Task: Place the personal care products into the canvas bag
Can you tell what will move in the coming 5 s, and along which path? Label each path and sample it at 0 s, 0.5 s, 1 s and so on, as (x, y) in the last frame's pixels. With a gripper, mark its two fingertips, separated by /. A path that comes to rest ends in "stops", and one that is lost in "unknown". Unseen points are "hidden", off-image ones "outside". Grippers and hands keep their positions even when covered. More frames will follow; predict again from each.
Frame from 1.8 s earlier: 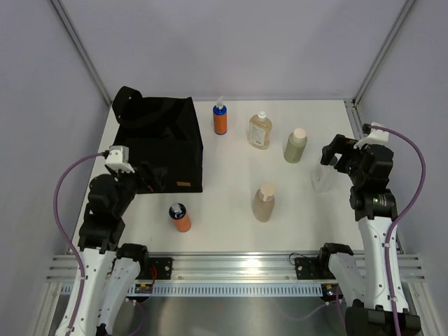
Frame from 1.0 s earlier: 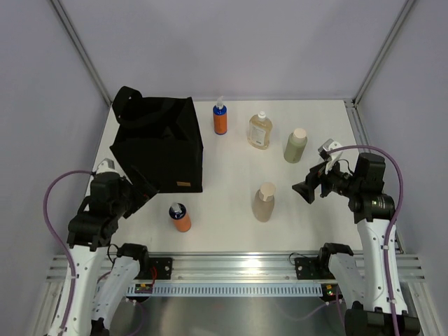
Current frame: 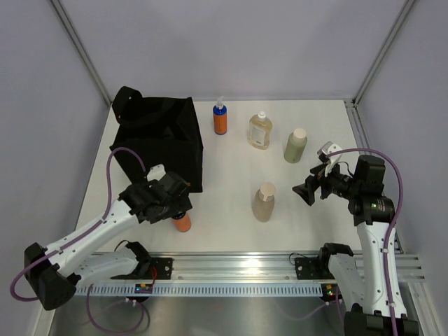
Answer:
orange pump bottle: (180, 218) (181, 215) (181, 212) (181, 199) (157, 140) (141, 101) (153, 125) (156, 125) hidden hidden hidden
robot's left gripper: (163, 215)/(187, 206) (170, 213)/(192, 206) (171, 214)/(186, 210) (172, 197)/(188, 198) (163, 124)/(182, 126) (136, 102)/(154, 99) (144, 129)/(160, 127) (148, 120)/(163, 118) (145, 121)/(170, 118) (138, 101)/(164, 100) (149, 157)/(172, 164)
robot's right gripper: (293, 187)/(310, 170) (293, 187)/(310, 170) (293, 187)/(310, 170) (293, 187)/(310, 170) (293, 188)/(310, 171) (293, 188)/(310, 171) (293, 188)/(310, 171) (293, 187)/(310, 171) (294, 187)/(310, 171) (291, 197)/(303, 176) (277, 208)/(283, 184)

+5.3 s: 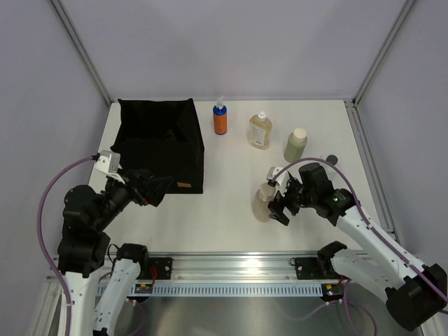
robot's left gripper: (150, 170)/(171, 177) (152, 175)/(172, 180) (152, 176)/(172, 180) (152, 177)/(172, 182) (152, 177)/(172, 181) (153, 178)/(172, 181) (162, 177)/(179, 185) (189, 182)/(196, 197) (229, 196)/(235, 215) (253, 195)/(255, 216) (266, 201)/(265, 216)
robot's right gripper: (269, 215)/(279, 194) (255, 208)/(266, 190) (256, 208)/(265, 191) (254, 211)/(262, 189) (253, 203)/(265, 183) (256, 207)/(265, 190) (259, 214)/(263, 197) (264, 209)/(267, 190) (263, 207)/(263, 188) (262, 209)/(262, 190) (260, 208)/(260, 189)

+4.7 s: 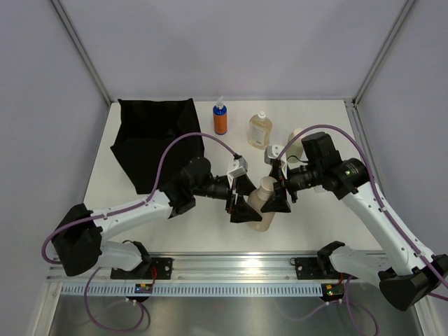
beige pump bottle: (262, 205) (262, 207) (259, 208) (251, 212) (225, 186) (179, 131) hidden hidden (170, 144) stops
robot's left gripper: (262, 196)/(262, 218) (267, 205)/(265, 218) (263, 205)/(263, 218) (256, 210)/(257, 222) (228, 192)/(236, 207) (160, 109)/(180, 119) (141, 108)/(159, 118) (147, 137)/(162, 147) (136, 115)/(162, 126) (128, 115)/(158, 121) (171, 166)/(188, 177)
robot's right gripper: (261, 209)/(260, 190) (261, 209)/(261, 192) (258, 207)/(259, 191) (255, 199)/(259, 177) (269, 181)/(278, 158) (279, 183)/(287, 164) (282, 184)/(291, 164) (283, 183)/(292, 163) (284, 182)/(293, 163) (308, 155)/(332, 147) (316, 160)/(341, 158)

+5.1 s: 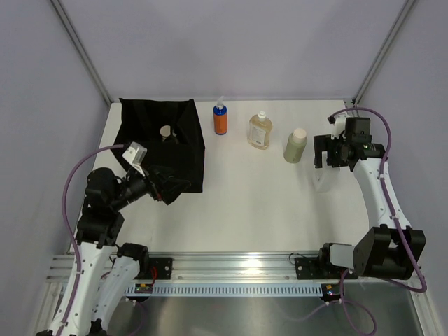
white bottle with dark cap: (325, 174) (325, 174) (307, 181) (291, 190) (280, 195) (277, 195) (268, 201) (236, 177) (161, 109) (153, 127) (156, 141)
robot's left gripper: (174, 169)/(189, 181) (182, 176)/(194, 190) (224, 189)/(231, 207) (259, 191)/(261, 213) (275, 195)/(274, 215) (276, 199)/(276, 214) (273, 204)/(273, 213) (234, 190)/(238, 200) (150, 106)/(164, 112) (151, 125)/(161, 133) (142, 122)/(162, 137)
robot's right gripper: (316, 162)/(340, 160) (320, 169)/(334, 167) (309, 175)/(319, 170) (293, 190)/(296, 179) (280, 199)/(279, 187) (278, 198)/(278, 186) (277, 201)/(276, 181) (281, 178)/(288, 152) (287, 169)/(298, 153) stops

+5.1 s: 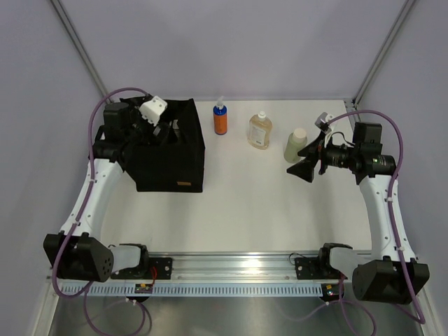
green bottle: (295, 146) (295, 146) (295, 146) (295, 146) (295, 146) (291, 156) (281, 177) (279, 186) (278, 184) (268, 192) (236, 182)
robot's left gripper: (141, 118)/(162, 134) (129, 103)/(158, 112) (160, 150)/(179, 160) (184, 177)/(196, 188) (187, 181)/(198, 192) (211, 195)/(221, 210) (252, 195)/(261, 219) (271, 184)/(283, 209) (274, 181)/(285, 200) (261, 190)/(270, 209) (228, 178)/(240, 195)
robot's right gripper: (288, 169)/(298, 153) (291, 165)/(305, 153) (299, 141)/(322, 136) (289, 139)/(311, 135) (288, 145)/(305, 144) (286, 153)/(301, 149) (284, 183)/(288, 168) (282, 195)/(285, 178) (280, 191)/(282, 175) (279, 188)/(283, 169) (282, 168)/(294, 151)

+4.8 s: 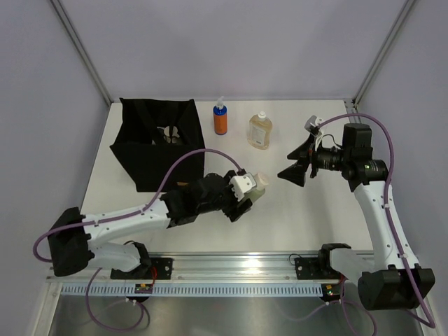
green bottle: (251, 192) (205, 162) (158, 131) hidden hidden hidden hidden hidden hidden hidden hidden
clear amber soap bottle: (260, 131) (260, 131) (260, 131) (260, 131) (260, 131) (260, 131) (260, 131) (259, 132) (256, 124) (215, 99) (167, 108)
robot's left gripper: (241, 189)/(251, 207) (166, 120)/(187, 136) (136, 116)/(154, 129) (142, 126)/(163, 143) (132, 101)/(160, 114) (141, 140)/(167, 151) (151, 157)/(173, 167) (150, 157)/(172, 168) (146, 156)/(169, 168) (137, 146)/(160, 159) (127, 150)/(153, 164)
robot's right gripper: (279, 174)/(288, 156) (286, 168)/(298, 152) (289, 168)/(301, 153) (288, 169)/(300, 154) (287, 165)/(301, 153) (262, 132)/(279, 121) (253, 125)/(267, 115) (255, 131)/(263, 124) (256, 134)/(264, 128) (218, 92)/(225, 80) (157, 100)/(164, 88)

